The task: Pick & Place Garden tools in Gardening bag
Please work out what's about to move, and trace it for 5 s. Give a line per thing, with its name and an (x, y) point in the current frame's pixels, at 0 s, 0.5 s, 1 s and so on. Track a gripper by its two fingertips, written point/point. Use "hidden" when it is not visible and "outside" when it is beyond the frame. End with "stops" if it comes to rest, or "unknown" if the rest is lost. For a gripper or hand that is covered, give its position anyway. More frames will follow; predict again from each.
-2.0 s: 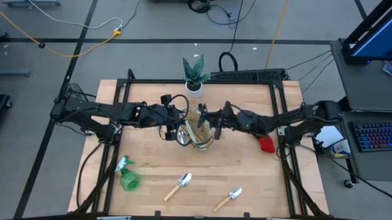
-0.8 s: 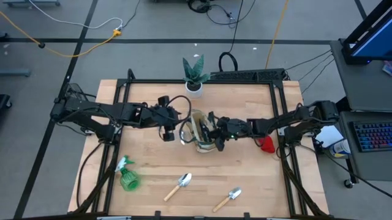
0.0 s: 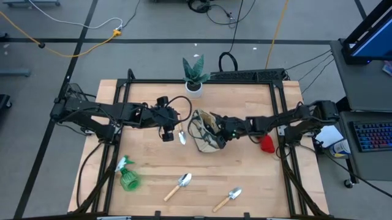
robot's left gripper: (180, 114)/(181, 121) (180, 114)/(181, 121) (180, 114)/(181, 121) (175, 116)/(176, 122) (167, 121)/(166, 127) (167, 124)/(165, 130) (171, 122)/(168, 127) (178, 123)/(176, 128) (182, 122)/(179, 126) (184, 123)/(181, 127) (185, 124)/(181, 127)
robot's right gripper: (214, 136)/(215, 135) (214, 133)/(216, 131) (208, 131)/(210, 129) (203, 132)/(203, 129) stops

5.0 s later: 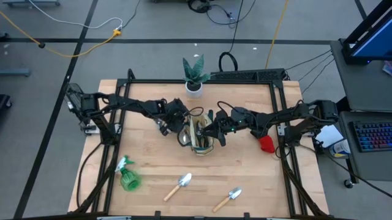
robot's left gripper: (185, 124)/(181, 127) (186, 124)/(182, 126) (187, 125)/(183, 127) (186, 126)/(182, 128) (182, 128)/(180, 129) (181, 131)/(180, 132) (186, 128)/(184, 131) (186, 126)/(183, 131) (181, 130)/(177, 134) (179, 131)/(178, 133) (178, 133)/(177, 135)

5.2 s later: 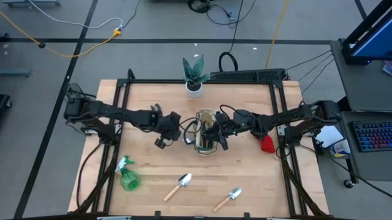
wooden-handled trowel: (180, 130) (176, 139) (177, 152) (185, 149) (190, 137) (195, 127) (197, 124) (199, 122) (202, 119) (207, 114) (207, 113)
robot's left gripper: (178, 132)/(176, 134) (174, 139)/(173, 141) (176, 149)/(174, 151) (186, 143)/(185, 145) (193, 125)/(191, 126) (196, 122)/(195, 123) (197, 123)/(196, 123) (197, 123)/(196, 124) (196, 117)/(195, 123) (193, 115)/(194, 122) (194, 110)/(197, 117)
robot's right gripper: (203, 137)/(203, 132) (205, 137)/(204, 133) (206, 145)/(205, 141) (206, 147)/(206, 143) (204, 142)/(204, 137) (203, 135)/(204, 131) (204, 133)/(204, 131) (205, 132)/(205, 132) (206, 130)/(206, 130) (214, 124)/(214, 124) (211, 121)/(211, 121)

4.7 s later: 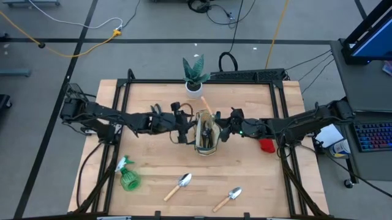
wooden-handled trowel: (209, 111) (205, 114) (204, 119) (204, 124) (204, 126) (204, 126) (205, 126) (205, 125) (206, 127) stops
robot's left gripper: (195, 115)/(196, 123) (195, 109)/(198, 115) (195, 107)/(198, 113) (193, 108)/(196, 114) (193, 117)/(194, 125) (196, 119)/(197, 126) (196, 118)/(197, 120) (189, 113)/(189, 113) (187, 115)/(188, 116) stops
robot's right gripper: (215, 120)/(215, 120) (210, 123)/(210, 123) (209, 128)/(209, 128) (211, 134)/(211, 134) (211, 134)/(211, 134) (210, 134)/(210, 134) (210, 134)/(210, 134) (211, 133)/(211, 133) (213, 134)/(213, 134) (211, 135)/(212, 135) (210, 132)/(212, 130)

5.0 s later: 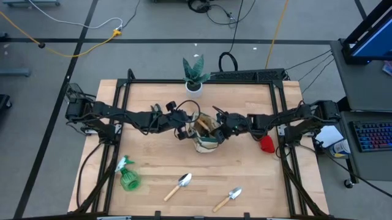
robot's left gripper: (190, 117)/(190, 117) (188, 117)/(188, 118) (187, 117)/(187, 119) (184, 116)/(185, 118) (179, 120)/(179, 121) (180, 117)/(182, 123) (172, 115)/(172, 121) (162, 112)/(161, 118) (161, 109)/(159, 115) (152, 112)/(150, 117) (155, 111)/(153, 116)

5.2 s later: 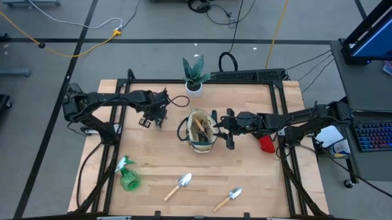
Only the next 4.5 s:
green-handled pruning shears: (157, 117) (157, 117) (157, 117) (157, 117) (160, 116) (167, 121) (170, 130) (168, 139) (172, 148) (178, 152)
robot's left gripper: (155, 110)/(153, 115) (157, 110)/(154, 115) (157, 110)/(153, 114) (156, 113)/(152, 116) (154, 117)/(153, 118) (164, 124)/(164, 126) (167, 128)/(167, 130) (158, 140)/(157, 142) (172, 149)/(171, 151) (181, 152)/(180, 154)

